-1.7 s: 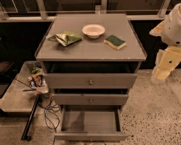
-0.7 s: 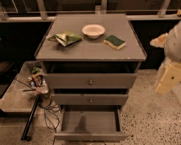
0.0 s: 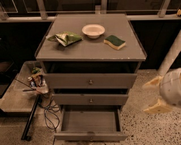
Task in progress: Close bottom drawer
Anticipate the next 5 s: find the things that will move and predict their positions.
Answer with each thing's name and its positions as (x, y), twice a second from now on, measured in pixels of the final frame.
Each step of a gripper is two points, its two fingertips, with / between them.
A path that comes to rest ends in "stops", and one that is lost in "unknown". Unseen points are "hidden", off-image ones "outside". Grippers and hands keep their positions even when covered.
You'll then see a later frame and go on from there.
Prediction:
robot gripper with yellow fingers: (143, 87)/(143, 111) (141, 93)/(141, 110) (140, 98)/(139, 110) (137, 103)/(137, 111) (133, 107)/(132, 114) (129, 111)/(128, 117) (126, 114)/(125, 120) (125, 117)/(124, 121) (125, 118)/(124, 122) (118, 124)/(118, 127) (114, 129)/(114, 131)

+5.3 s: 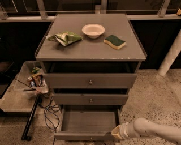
gray wooden drawer with knob: (91, 121) (91, 121) (91, 121) (91, 121) (91, 121) (91, 121) (91, 121) (91, 120) (91, 116) (91, 115) (91, 113)
robot gripper with yellow fingers: (112, 132)/(112, 134) (110, 135)/(110, 137) (108, 137)/(108, 139) (107, 139)/(107, 141) (107, 140)/(107, 142) (107, 140)/(107, 143) (107, 140)/(107, 143) (108, 136)/(106, 144) (109, 132)/(106, 144) (106, 131)/(104, 140) (105, 130)/(105, 132)

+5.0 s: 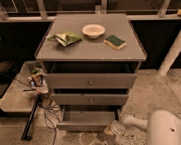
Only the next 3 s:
gray wooden drawer with knob: (91, 113) (91, 112) (91, 111) (91, 108) (91, 106) (91, 104) (91, 102)
robot gripper with yellow fingers: (105, 130)/(105, 132) (105, 128)/(105, 130) (105, 127)/(105, 129) (105, 122)/(104, 130) (104, 117)/(102, 131) (104, 115)/(102, 130) (105, 112)/(102, 128)

